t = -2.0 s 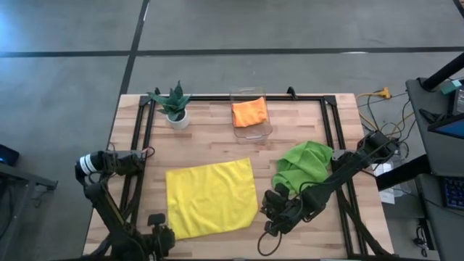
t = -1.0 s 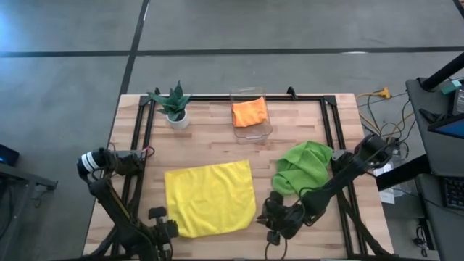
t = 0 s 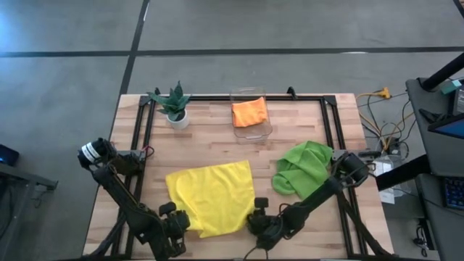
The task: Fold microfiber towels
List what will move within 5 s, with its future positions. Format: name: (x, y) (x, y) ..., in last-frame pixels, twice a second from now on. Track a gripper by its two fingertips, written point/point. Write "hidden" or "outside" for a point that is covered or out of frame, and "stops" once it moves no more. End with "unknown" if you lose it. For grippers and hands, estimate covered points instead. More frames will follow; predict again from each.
yellow microfiber towel: (212, 199) (211, 197) (213, 198) (219, 200) (225, 203) (226, 198) (227, 194) (228, 191) stops
robot's left gripper: (187, 229)/(187, 229) (187, 229)/(187, 229) (187, 231)/(187, 231) (181, 236)/(181, 236) (184, 224)/(184, 224) (184, 199)/(184, 199) (185, 187)/(185, 187) (183, 180)/(184, 184) (192, 188)/(195, 195) (194, 199)/(196, 204) (192, 201)/(194, 207)
robot's right gripper: (246, 222)/(246, 217) (248, 216)/(247, 210) (249, 212)/(249, 211) (265, 221)/(265, 221) (266, 215)/(266, 215) (268, 195)/(268, 195) (267, 185)/(267, 184) (267, 180)/(268, 178) (261, 190)/(262, 186) (260, 192)/(261, 189) (262, 178)/(263, 176)

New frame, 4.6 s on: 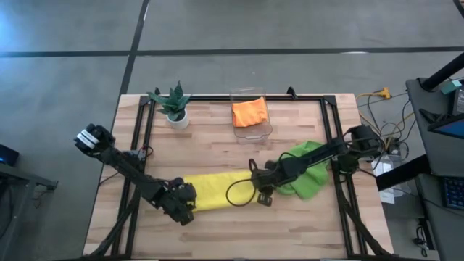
robot's left gripper: (193, 200)/(195, 206) (192, 201)/(193, 207) (190, 202)/(192, 207) (190, 202)/(192, 207) (190, 200)/(192, 205) (191, 196)/(191, 198) (189, 211)/(188, 217) (190, 204)/(192, 215) (189, 204)/(191, 212) (186, 209)/(187, 213) (188, 217)/(188, 217)
robot's right gripper: (260, 189)/(261, 187) (263, 176)/(264, 173) (253, 168)/(254, 166) (253, 168)/(254, 166) (256, 152)/(258, 150) (253, 187)/(253, 184) (258, 195)/(257, 189) (266, 191)/(264, 181) (266, 186)/(264, 179) (266, 189)/(266, 187) (274, 215)/(274, 215)

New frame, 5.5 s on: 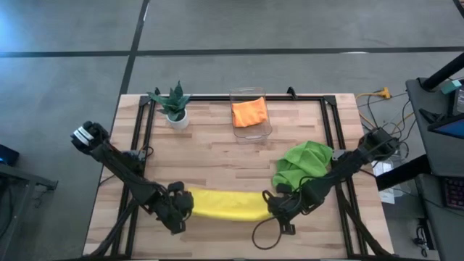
yellow microfiber towel: (231, 204) (230, 195) (226, 186) (221, 172) (222, 176) (225, 189) (228, 201) (230, 190) (234, 188) (237, 188) (238, 188)
robot's left gripper: (191, 212)/(191, 212) (192, 200)/(192, 200) (187, 187)/(187, 187) (183, 170)/(183, 170) (184, 173)/(184, 173) (190, 210)/(190, 210) (194, 200)/(194, 200) (190, 184)/(190, 184) (189, 176)/(189, 176) (192, 177)/(192, 177) (196, 184)/(196, 184)
robot's right gripper: (275, 214)/(275, 214) (274, 205)/(274, 205) (267, 191)/(267, 191) (263, 175)/(263, 175) (260, 179)/(260, 179) (273, 217)/(273, 217) (262, 208)/(262, 208) (272, 195)/(272, 195) (275, 190)/(275, 190) (280, 188)/(281, 187) (277, 188)/(281, 184)

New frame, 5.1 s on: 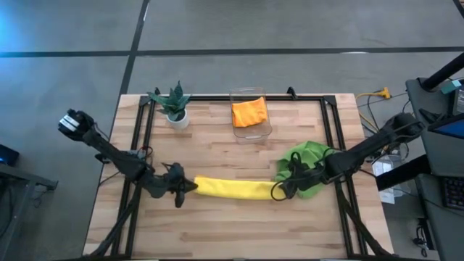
robot's left gripper: (197, 185)/(197, 185) (205, 189)/(205, 189) (199, 182)/(199, 182) (192, 184)/(192, 184) (185, 184)/(187, 185) (184, 181)/(190, 182) (183, 190)/(187, 194) (179, 203)/(181, 207) (181, 201)/(183, 205) (182, 199)/(184, 203) (186, 186)/(189, 188)
robot's right gripper: (278, 187)/(283, 182) (265, 188)/(268, 182) (246, 199)/(249, 193) (221, 202)/(223, 194) (218, 198)/(220, 192) (212, 183)/(213, 180) (202, 191)/(204, 183) (199, 189)/(202, 181) (203, 184)/(206, 177) (206, 184)/(207, 183) (204, 182)/(204, 182)

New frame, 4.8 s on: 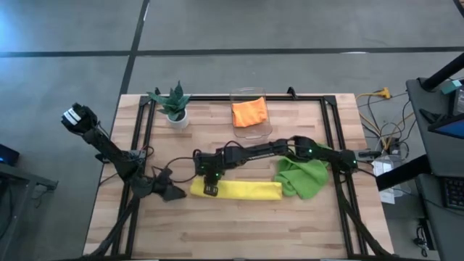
yellow microfiber towel: (236, 189) (234, 190) (235, 189) (238, 190) (241, 192) (241, 197) (242, 202) (242, 204) (241, 199) (244, 195) (240, 193)
robot's left gripper: (184, 193)/(187, 197) (186, 184)/(189, 187) (187, 185)/(190, 190) (190, 186)/(192, 189) (191, 187)/(192, 190) (191, 187)/(193, 190) (191, 187)/(193, 190) (192, 189)/(193, 191) (191, 192)/(193, 196) (194, 191)/(194, 192) (199, 197)/(198, 197)
robot's right gripper: (205, 183)/(205, 183) (203, 184)/(203, 184) (205, 183)/(205, 183) (208, 186)/(208, 186) (210, 189)/(210, 186) (213, 195)/(213, 186) (215, 211)/(215, 206) (212, 206)/(212, 205) (210, 201)/(210, 201) (221, 188)/(221, 188) (217, 184)/(217, 184)

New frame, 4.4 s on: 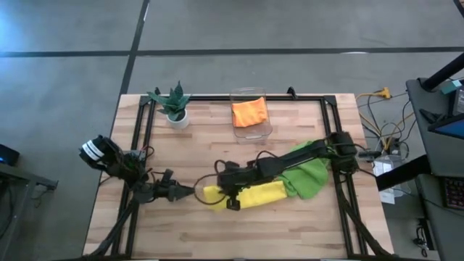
yellow microfiber towel: (244, 195) (241, 193) (237, 191) (234, 189) (234, 189) (234, 189) (234, 189) (234, 189) (234, 188) (233, 188) (231, 191)
robot's left gripper: (193, 190)/(194, 193) (198, 196)/(198, 196) (200, 204)/(199, 205) (198, 209)/(196, 208) (193, 203)/(191, 205) (198, 185)/(202, 186) (194, 190)/(199, 192) (198, 181)/(201, 184) (206, 175)/(210, 180) (204, 184)/(207, 190) (204, 173)/(207, 179)
robot's right gripper: (219, 192)/(219, 192) (220, 184)/(220, 184) (208, 179)/(208, 179) (202, 178)/(203, 173) (235, 206)/(236, 199) (228, 189)/(230, 184) (234, 188)/(236, 184) (234, 191)/(236, 187) (244, 211)/(247, 213) (238, 203)/(242, 202) (243, 186)/(248, 186)

